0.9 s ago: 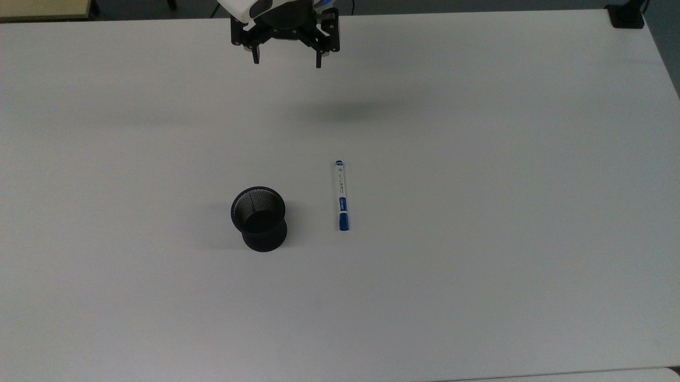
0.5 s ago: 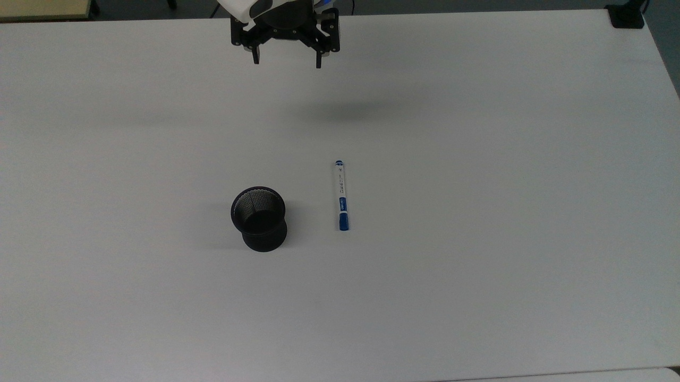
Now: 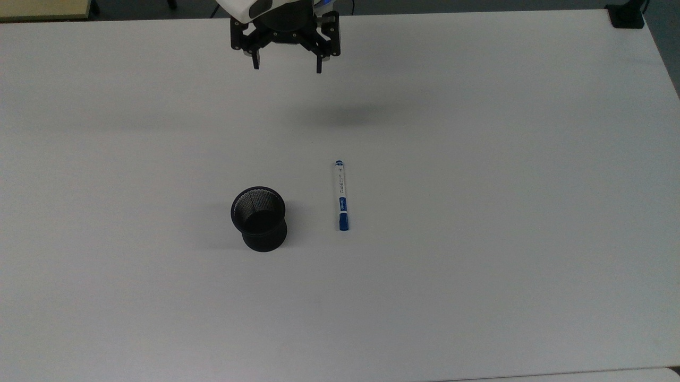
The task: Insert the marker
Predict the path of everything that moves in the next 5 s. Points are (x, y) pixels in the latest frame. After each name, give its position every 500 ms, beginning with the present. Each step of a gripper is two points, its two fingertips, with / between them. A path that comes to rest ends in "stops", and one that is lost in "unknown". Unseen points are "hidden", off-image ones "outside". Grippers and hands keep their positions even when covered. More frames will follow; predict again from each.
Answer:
white marker with blue cap: (342, 195) (342, 195) (342, 195) (342, 195) (342, 195) (343, 199) (323, 197) (273, 203) (247, 221) (250, 230) (255, 227)
gripper: (259, 65)/(316, 68) (268, 104)/(323, 106) (303, 162)/(353, 162) (315, 200)/(362, 201) (329, 217)/(358, 219) (339, 222)/(347, 222) (318, 222)/(328, 224) (265, 217)/(275, 220) (225, 242)/(235, 245) (231, 250)/(241, 253) (231, 245)/(261, 254)

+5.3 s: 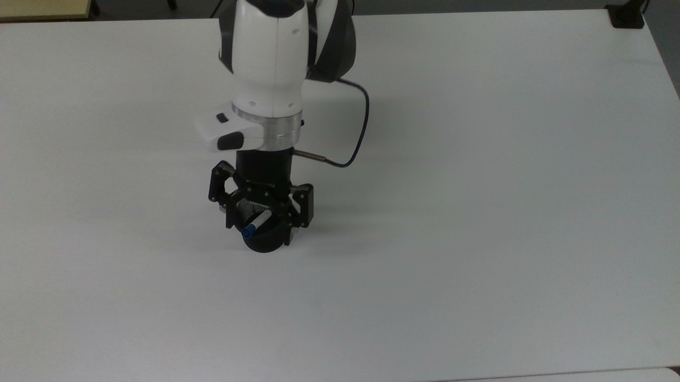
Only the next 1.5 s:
gripper: (232, 228)/(283, 243) (261, 149)/(315, 166) (248, 76)/(306, 80) (238, 63)/(296, 65)

